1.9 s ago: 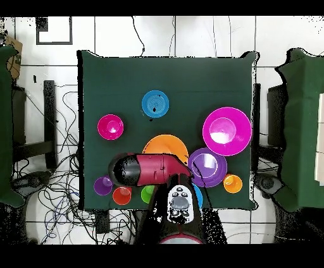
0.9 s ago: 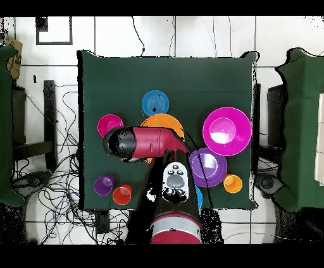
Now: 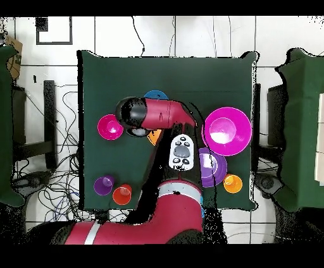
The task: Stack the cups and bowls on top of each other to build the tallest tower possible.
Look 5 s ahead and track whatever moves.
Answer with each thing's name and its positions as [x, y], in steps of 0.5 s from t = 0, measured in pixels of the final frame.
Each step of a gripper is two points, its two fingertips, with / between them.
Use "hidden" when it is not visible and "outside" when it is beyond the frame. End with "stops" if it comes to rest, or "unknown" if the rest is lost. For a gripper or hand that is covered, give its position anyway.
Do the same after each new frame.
large orange bowl: [170, 124] [166, 123] [159, 125] [157, 123] [157, 115] [159, 107] [161, 106] [164, 105] stops
gripper: [148, 123]/[149, 123] [146, 120]/[147, 121] [140, 118]/[141, 118] [139, 115]/[140, 115] [138, 109]/[139, 109] [137, 104]/[138, 105] [139, 102]/[140, 102] [144, 104]/[145, 104] [147, 98]/[148, 98] stops

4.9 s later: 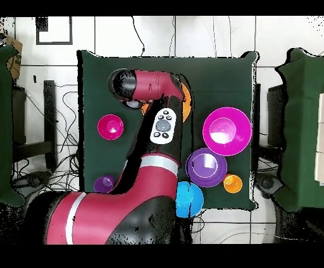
large orange bowl: [166, 103] [163, 105] [153, 110] [149, 113] [151, 113] [154, 113] [158, 114] stops
gripper: [148, 96]/[149, 97] [143, 102]/[144, 102] [132, 107]/[133, 108] [131, 108]/[132, 108] [132, 107]/[133, 107] [135, 105]/[136, 105] [140, 105]/[141, 105] stops

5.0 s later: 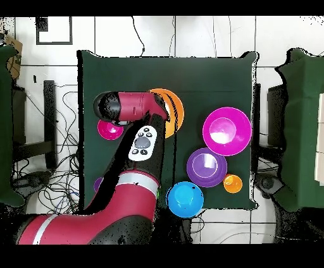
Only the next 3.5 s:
large orange bowl: [158, 114] [157, 113] [156, 113] [156, 112] [159, 111] [168, 110] stops
gripper: [139, 107]/[140, 107] [139, 106]/[140, 107] [137, 105]/[138, 106] [136, 104]/[137, 104] [140, 100]/[141, 101] [153, 97]/[154, 98] stops

